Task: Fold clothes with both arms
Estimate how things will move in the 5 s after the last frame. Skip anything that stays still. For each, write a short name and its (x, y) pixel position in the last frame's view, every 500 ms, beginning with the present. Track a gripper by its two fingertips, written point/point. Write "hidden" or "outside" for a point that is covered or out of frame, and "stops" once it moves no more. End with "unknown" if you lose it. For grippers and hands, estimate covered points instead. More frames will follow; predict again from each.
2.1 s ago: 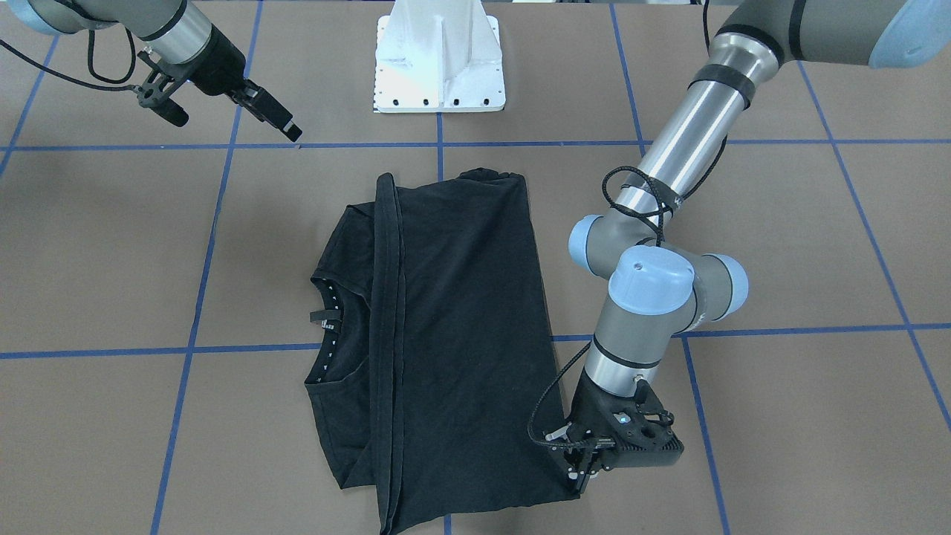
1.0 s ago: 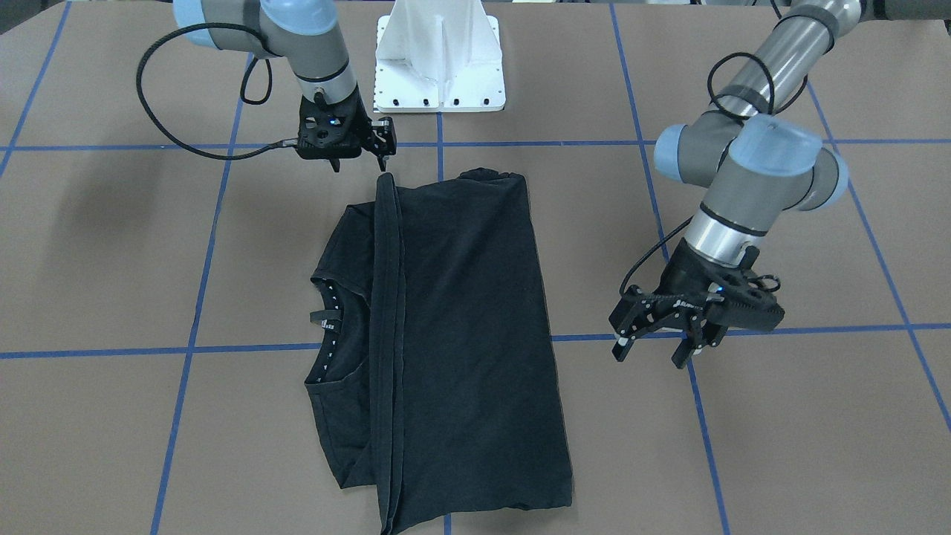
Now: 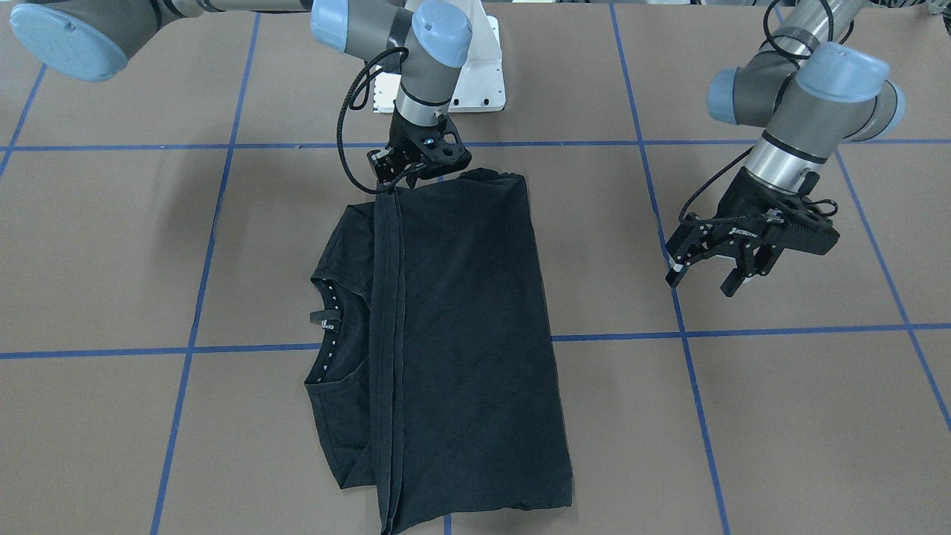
black T-shirt: (440, 351) (440, 351) (440, 351) (440, 351) (440, 351) (438, 348) (432, 342) (430, 338) stops
robot's right gripper: (410, 186)/(389, 192) (403, 180)/(384, 186) (401, 180)/(384, 186) (399, 181)/(382, 187) (389, 186)/(389, 186) (377, 188)/(377, 188) (329, 180)/(328, 180) (326, 175)/(325, 175) (335, 171)/(301, 175) (359, 187)/(313, 194) (355, 207)/(309, 216)

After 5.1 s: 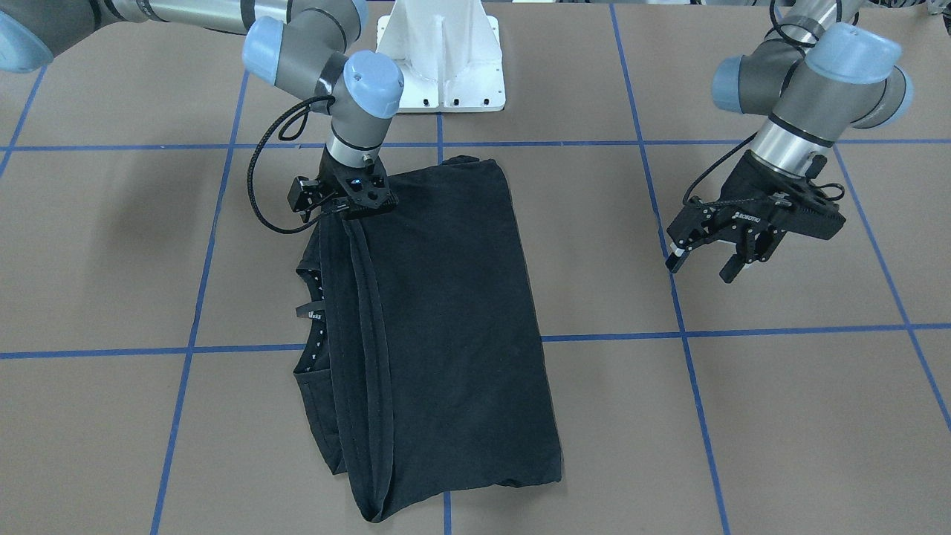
robot's left gripper: (721, 280)/(671, 270) (722, 280)/(672, 270) (722, 278)/(672, 268) (730, 266)/(681, 255) (733, 262)/(684, 250) (733, 260)/(684, 249) (732, 259)/(684, 247) (735, 256)/(686, 243) (738, 255)/(690, 241) (738, 252)/(689, 236) (731, 248)/(682, 229)
robot's right gripper: (352, 211)/(306, 220) (320, 231)/(272, 241) (298, 233)/(246, 245) (360, 255)/(309, 265) (374, 260)/(325, 270) (351, 264)/(302, 274) (283, 267)/(230, 281) (318, 276)/(262, 286) (348, 334)/(293, 342) (318, 368)/(260, 378) (303, 374)/(241, 385)

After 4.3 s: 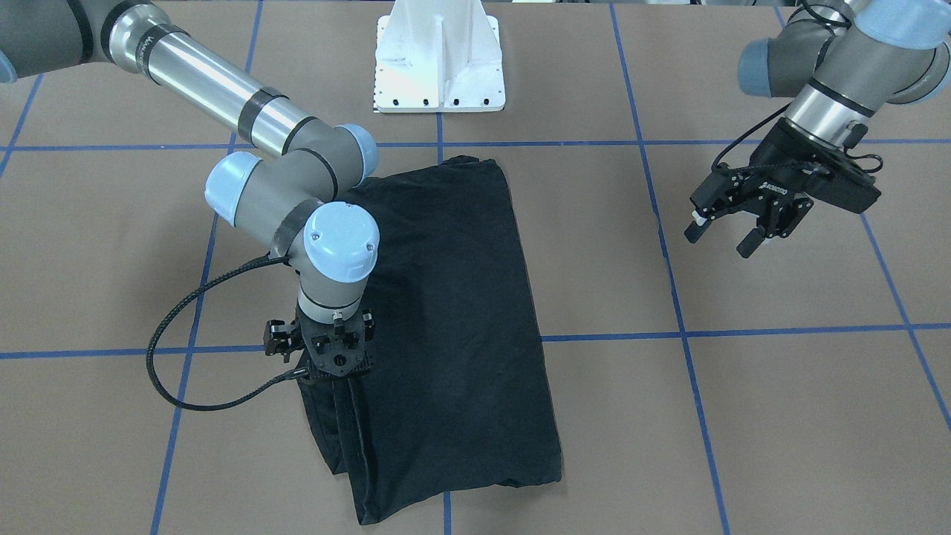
robot's left gripper: (738, 255)/(690, 240) (736, 248)/(687, 231) (732, 250)/(680, 229) (773, 251)/(713, 224) (799, 236)/(737, 206) (811, 215)/(748, 180) (815, 217)/(754, 186) (789, 220)/(733, 191) (778, 218)/(725, 190) (750, 201)/(702, 173) (746, 201)/(699, 173)
robot's right gripper: (338, 355)/(282, 363) (302, 375)/(243, 387) (292, 373)/(228, 381) (268, 356)/(201, 362) (268, 311)/(204, 313) (284, 279)/(226, 268) (276, 272)/(228, 254) (296, 265)/(261, 240) (328, 232)/(301, 205) (352, 204)/(326, 179) (345, 211)/(319, 186)

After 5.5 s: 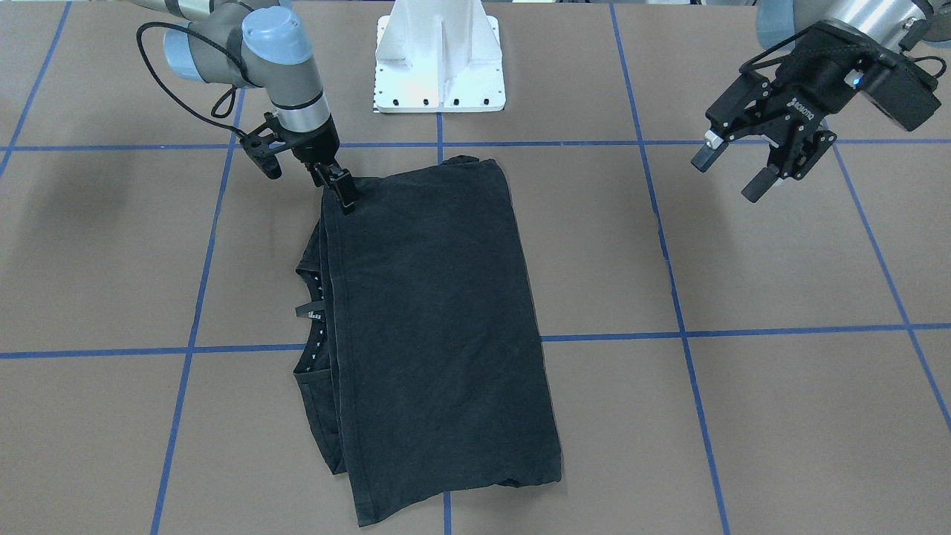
black T-shirt: (426, 333) (426, 333) (426, 333) (426, 332) (423, 329) (420, 325) (415, 319) (409, 309) (404, 303) stops
robot's left gripper: (745, 199)/(698, 170) (745, 198)/(699, 169) (747, 198)/(700, 169) (748, 198)/(702, 169) (748, 198)/(702, 170) (738, 192)/(696, 165) (654, 172)/(623, 154) (551, 131)/(526, 127) (511, 139)/(487, 146) (493, 142)/(471, 149) (483, 139)/(469, 144)
robot's right gripper: (348, 213)/(322, 187) (351, 208)/(326, 184) (349, 209)/(329, 190) (344, 202)/(336, 195) (344, 192)/(343, 191) (338, 183)/(338, 183) (333, 175)/(332, 174) (329, 161)/(328, 160) (327, 153)/(326, 152) stops

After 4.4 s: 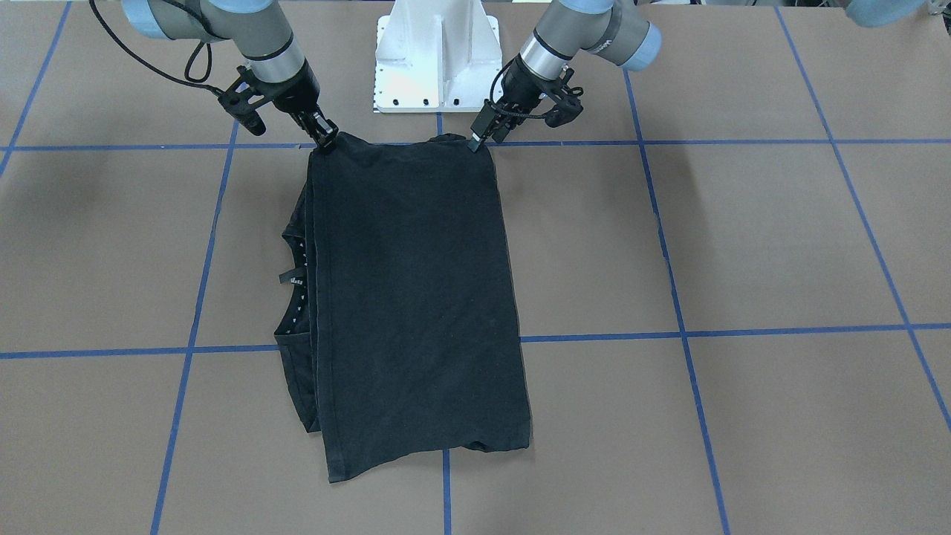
robot's left gripper: (494, 144)/(471, 151) (486, 138)/(469, 144) (483, 138)/(469, 144) (480, 139)/(470, 143) (473, 138)/(473, 138) (479, 128)/(479, 128) (486, 132)/(473, 137) (483, 134)/(469, 139) (479, 137)/(468, 141) stops

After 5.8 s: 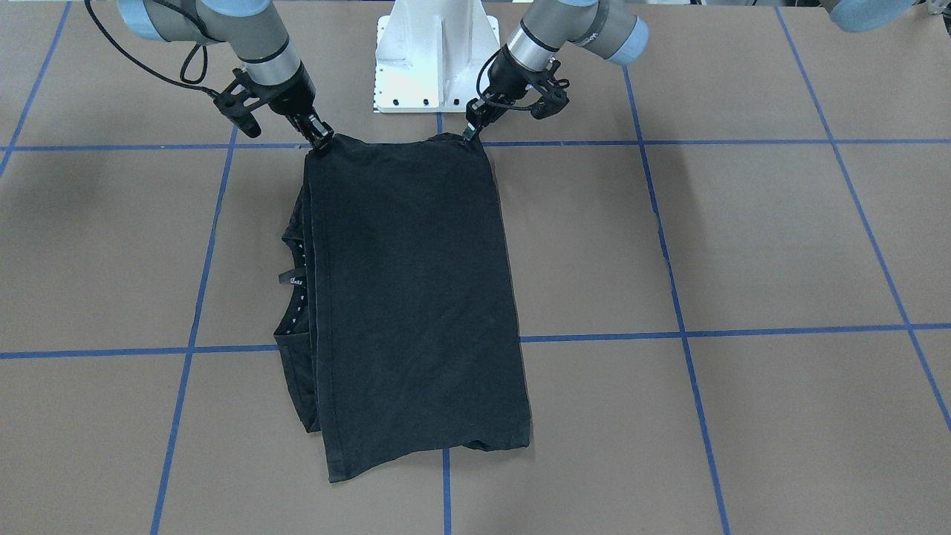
black T-shirt: (404, 303) (402, 285) (399, 251) (395, 206) (392, 167) (391, 144) (391, 123) (391, 156) (391, 189) (391, 203) (392, 217)
robot's left gripper: (466, 139)/(466, 139) (477, 120)/(477, 120) (491, 92)/(491, 92) (492, 53)/(492, 53) (483, 5)/(483, 5) outside outside (472, 11)/(472, 11) (473, 107)/(473, 107) (482, 200)/(482, 200) (526, 312)/(503, 324)
robot's right gripper: (325, 154)/(324, 153) (324, 143)/(323, 143) (322, 107)/(321, 106) (324, 64)/(322, 63) (320, 25)/(318, 24) outside outside (294, 62)/(293, 61) (299, 134)/(298, 133) (301, 195)/(299, 193) (301, 308)/(277, 282)

